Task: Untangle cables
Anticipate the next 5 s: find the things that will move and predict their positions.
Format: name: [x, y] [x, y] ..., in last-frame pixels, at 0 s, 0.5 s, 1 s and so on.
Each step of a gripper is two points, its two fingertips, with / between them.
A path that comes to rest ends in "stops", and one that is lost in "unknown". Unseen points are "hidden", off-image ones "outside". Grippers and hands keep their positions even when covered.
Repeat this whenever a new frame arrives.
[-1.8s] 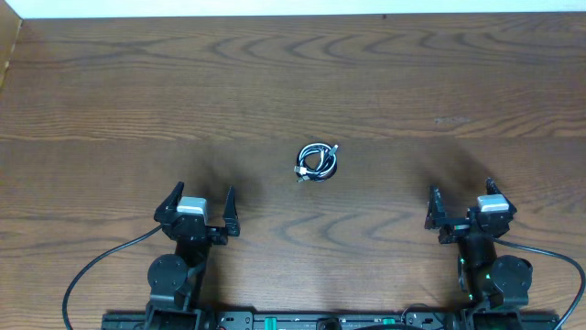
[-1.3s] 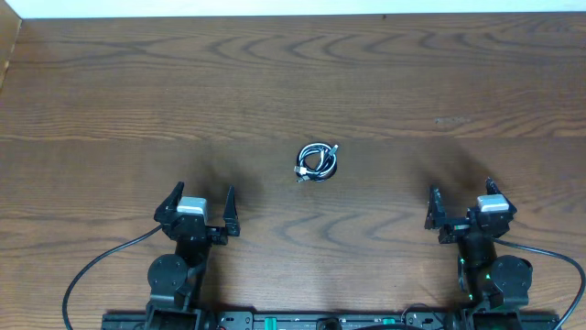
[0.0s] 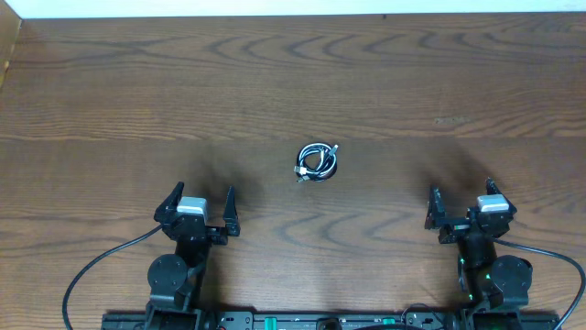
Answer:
robot's left gripper: [184, 184]/[231, 189] [184, 184]/[231, 189] [184, 184]/[231, 189] [193, 193]/[237, 198] [203, 204]/[245, 209] [214, 197]/[255, 199] [209, 203]/[252, 199] [211, 190]/[253, 185] [212, 178]/[254, 171] [213, 170]/[254, 163] [233, 153]/[274, 151]
robot's right gripper: [433, 186]/[484, 182] [433, 186]/[484, 182] [433, 186]/[484, 182] [434, 185]/[484, 182] [432, 191]/[481, 189] [425, 189]/[472, 188] [425, 174]/[472, 175] [418, 161]/[463, 161] [407, 140]/[449, 139] [407, 140]/[448, 139] [406, 149]/[447, 149]

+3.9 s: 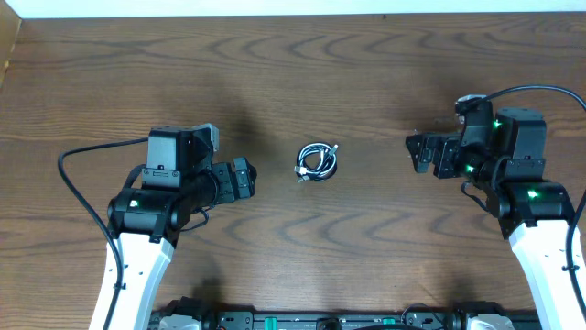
white cable: [316, 161] [316, 161] [316, 161] [316, 161] [316, 161] [329, 168] [343, 175] [352, 184] [360, 193] stops
black cable: [317, 162] [317, 162] [317, 162] [317, 162] [317, 162] [330, 170] [343, 179] [352, 187] [361, 195] stops
black cable: [317, 163] [317, 163] [317, 163] [317, 163] [317, 163] [330, 171] [343, 180] [352, 187] [361, 196] stops
robot's left gripper: [212, 178]/[254, 171] [212, 175]/[254, 168] [228, 153]/[268, 150] [259, 143]/[294, 144] [284, 149]/[310, 150] [300, 161]/[315, 163] [327, 173]/[328, 173] [335, 186]/[336, 186] [348, 198]/[349, 198] [350, 199]/[351, 199] [344, 204]/[345, 203]
robot's right gripper: [408, 140]/[450, 139] [407, 140]/[448, 139] [406, 147]/[447, 147] [406, 153]/[447, 153] [405, 155]/[446, 156] [405, 156]/[446, 157] [405, 165]/[446, 167] [383, 190]/[419, 193] [367, 194]/[388, 199] [376, 197]/[381, 198] [377, 198]/[377, 198]

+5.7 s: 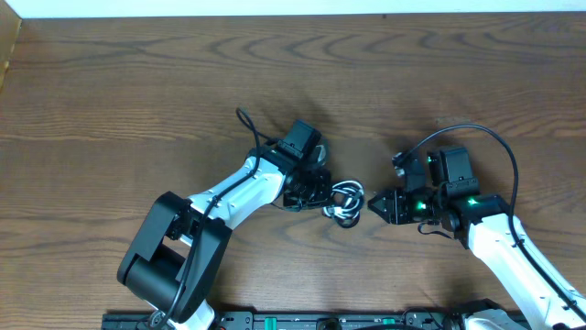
white cable: [344, 201] [359, 207] [370, 212] [369, 211] [373, 207] [355, 211] [324, 215] [307, 216] [303, 213] [299, 209] [295, 203]
black cable: [345, 204] [359, 210] [370, 214] [369, 213] [374, 206] [357, 208] [325, 215] [307, 218] [302, 216] [297, 212] [293, 206]
black cable: [345, 206] [359, 211] [370, 214] [369, 213] [374, 208] [357, 210] [323, 218] [301, 222] [295, 221] [292, 218] [290, 212]
robot's left gripper: [331, 202]/[332, 202] [356, 207]/[357, 207] [365, 208]/[366, 208] [365, 204]/[366, 204] [343, 194]/[344, 195] [312, 176]/[313, 177] [301, 158]/[311, 160] [294, 186]/[317, 190] [303, 218]/[323, 215] [314, 236]/[334, 232] [314, 230]/[333, 226]
robot's right gripper: [371, 204]/[379, 204] [380, 201]/[392, 202] [378, 206]/[391, 207] [376, 207]/[387, 207] [407, 202]/[422, 206] [397, 210]/[422, 213] [350, 241]/[369, 225] [353, 236]/[374, 219] [374, 213]/[414, 209] stops

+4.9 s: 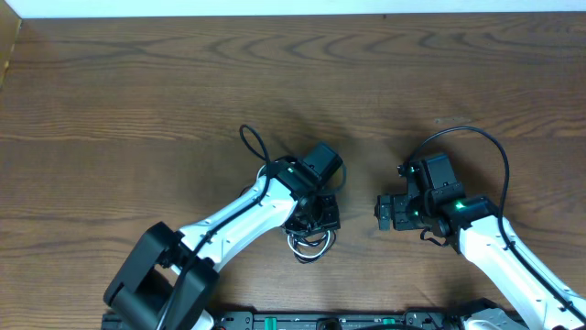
white cable: [296, 205] [292, 195] [290, 188] [290, 186] [301, 182] [324, 180] [326, 180] [329, 181] [334, 196] [364, 187] [390, 164]
black cable: [294, 208] [290, 200] [287, 194] [287, 192] [298, 188] [314, 190] [317, 191] [320, 192] [330, 193] [359, 181] [386, 160]
black cable: [291, 214] [287, 206] [283, 200] [283, 196] [295, 192] [310, 193] [314, 194] [318, 194] [330, 195] [359, 182] [386, 161]
robot's left gripper: [317, 232]/[337, 227] [323, 213]/[337, 209] [317, 210]/[331, 208] [328, 211]/[330, 211] [341, 190]/[343, 190] [344, 183]/[345, 183] [344, 186]/[344, 186] [347, 187]/[348, 187] [347, 190]/[348, 190] [305, 193]/[307, 193] [295, 191]/[296, 191]
robot's right gripper: [377, 211]/[418, 209] [377, 211]/[418, 209] [377, 211]/[418, 209] [374, 208]/[415, 207] [343, 180]/[373, 182] [340, 191]/[368, 182] [347, 201]/[371, 167] [339, 203]/[355, 167] [350, 197]/[350, 197] [422, 192]/[422, 192] [444, 188]/[444, 188]

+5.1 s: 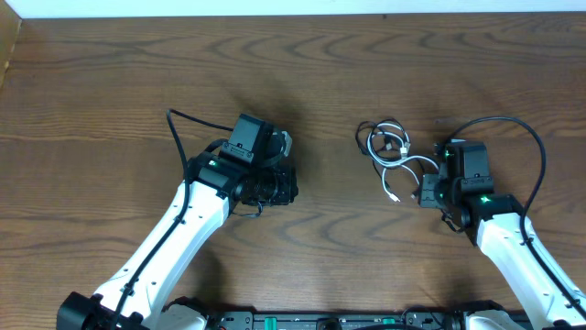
white cable: [396, 158] [373, 164] [350, 181] [336, 192] [335, 192] [334, 192] [333, 192] [335, 195] [340, 204] [328, 190] [296, 182]
black cable: [393, 154] [367, 156] [345, 171] [331, 180] [330, 179] [329, 179] [329, 179] [331, 181] [333, 187] [324, 189] [301, 185]
black cable: [393, 156] [367, 157] [345, 173] [331, 182] [330, 181] [329, 181] [329, 181] [331, 183] [333, 188] [327, 190] [309, 190]
robot's left gripper: [295, 191]/[296, 191] [292, 187]/[302, 187] [300, 182]/[318, 182] [305, 193]/[327, 190] [301, 196]/[326, 186] [305, 192]/[328, 175] [307, 188]/[328, 170] [312, 199]/[335, 184] [298, 206]/[299, 205] [242, 188]/[243, 187] [191, 160]/[192, 159]
robot's right gripper: [431, 183]/[431, 183] [371, 194]/[371, 194] [352, 208]/[352, 208] [351, 208]/[351, 208] [352, 209]/[352, 209] [352, 209]/[352, 209] [352, 209]/[352, 209] [352, 209]/[352, 209] [376, 209]/[376, 209] [428, 204]/[428, 204] [445, 205]/[445, 205]

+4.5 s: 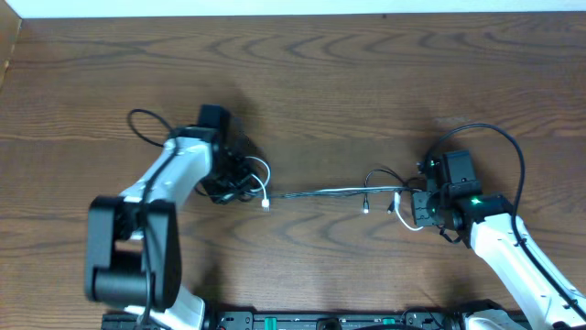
white cable: [330, 191] [298, 183] [281, 180] [275, 182] [382, 208] [368, 204] [353, 210] [353, 211] [362, 208] [368, 212] [368, 214]
black cable: [326, 189] [302, 186] [288, 186] [283, 190] [348, 196] [335, 160] [327, 154] [328, 154] [329, 154] [330, 160] [330, 160]
black cable: [328, 190] [310, 190] [299, 192] [293, 196] [337, 212] [320, 214] [312, 219] stops
robot's left gripper: [245, 190]/[246, 189] [195, 161]/[196, 160] [156, 160]/[156, 159] [143, 166]/[143, 164] [133, 165]/[137, 154] [198, 153]/[206, 146] [268, 176]/[289, 172] [297, 199]/[318, 198] [301, 208]/[324, 209] [316, 214]/[340, 218] [315, 215]/[339, 220]
robot's right gripper: [427, 204]/[427, 204] [444, 204]/[444, 204] [447, 208]/[447, 208] [443, 211]/[443, 211] [470, 215]/[470, 215] [418, 185]/[418, 185] [381, 192]/[387, 187] [381, 192]/[390, 186] [395, 190]/[411, 188] [394, 191]/[415, 188] [399, 189]/[425, 187]

